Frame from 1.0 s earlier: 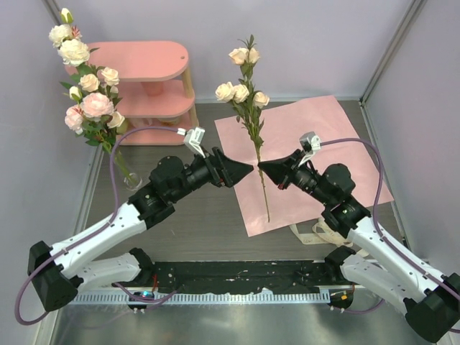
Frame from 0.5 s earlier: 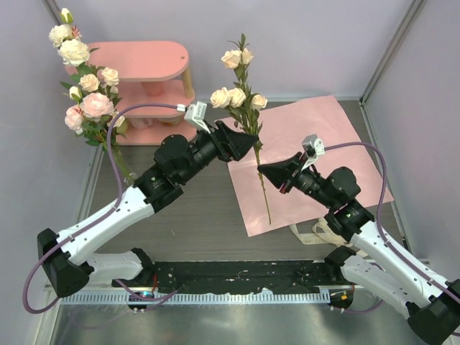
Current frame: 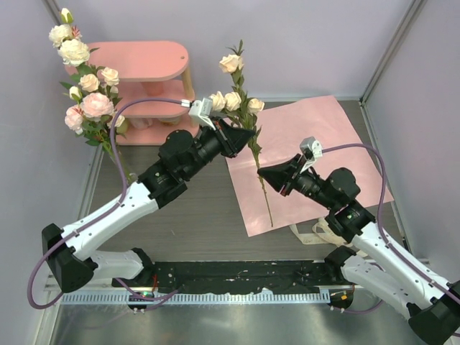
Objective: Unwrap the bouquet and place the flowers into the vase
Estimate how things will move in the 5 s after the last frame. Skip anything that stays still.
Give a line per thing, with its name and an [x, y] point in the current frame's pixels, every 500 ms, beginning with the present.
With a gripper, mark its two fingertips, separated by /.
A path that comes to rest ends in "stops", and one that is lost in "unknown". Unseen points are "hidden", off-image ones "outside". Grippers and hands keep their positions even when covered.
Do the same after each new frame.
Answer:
cream rose stem: [247, 124] [156, 105] [98, 92] [96, 90] [98, 93] [105, 98] [111, 101] [112, 102] [113, 103] [114, 102] [115, 100]
robot's left gripper: [252, 131]/[253, 131] [173, 116]/[175, 116] [115, 102]/[117, 102] [98, 94]/[100, 94] [99, 93]/[100, 92] [104, 99]/[106, 99] [108, 98]/[109, 98] [106, 100]/[108, 101] [109, 101]/[111, 101] [104, 105]/[106, 105] [106, 98]/[107, 98]
robot's right gripper: [258, 171]/[260, 169] [265, 166]/[280, 158] [263, 166]/[277, 159] stops

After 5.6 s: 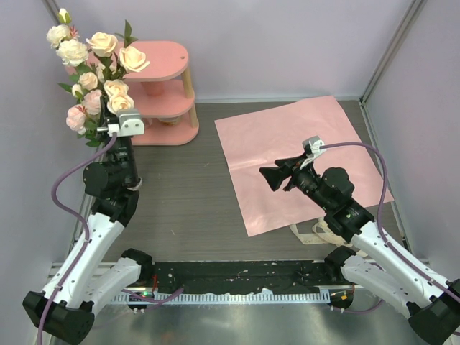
cream rose stem: [116, 97] [116, 94] [116, 100] [106, 110] [94, 120] [88, 130] [89, 135] [93, 134] [97, 131] [98, 132] [98, 135]
pink and white flower bunch: [90, 97] [90, 97] [90, 97] [91, 97] [91, 97] [92, 97] [98, 99] stops
robot's left gripper: [105, 96]/[107, 96] [105, 92]/[106, 92] [105, 101]/[106, 101] [100, 118]/[102, 118] [99, 131]/[100, 131] [101, 143]/[102, 143] [106, 153]/[107, 152] [108, 154]/[109, 153] [111, 151]/[112, 151] [110, 158]/[116, 155] [100, 170]/[123, 156]

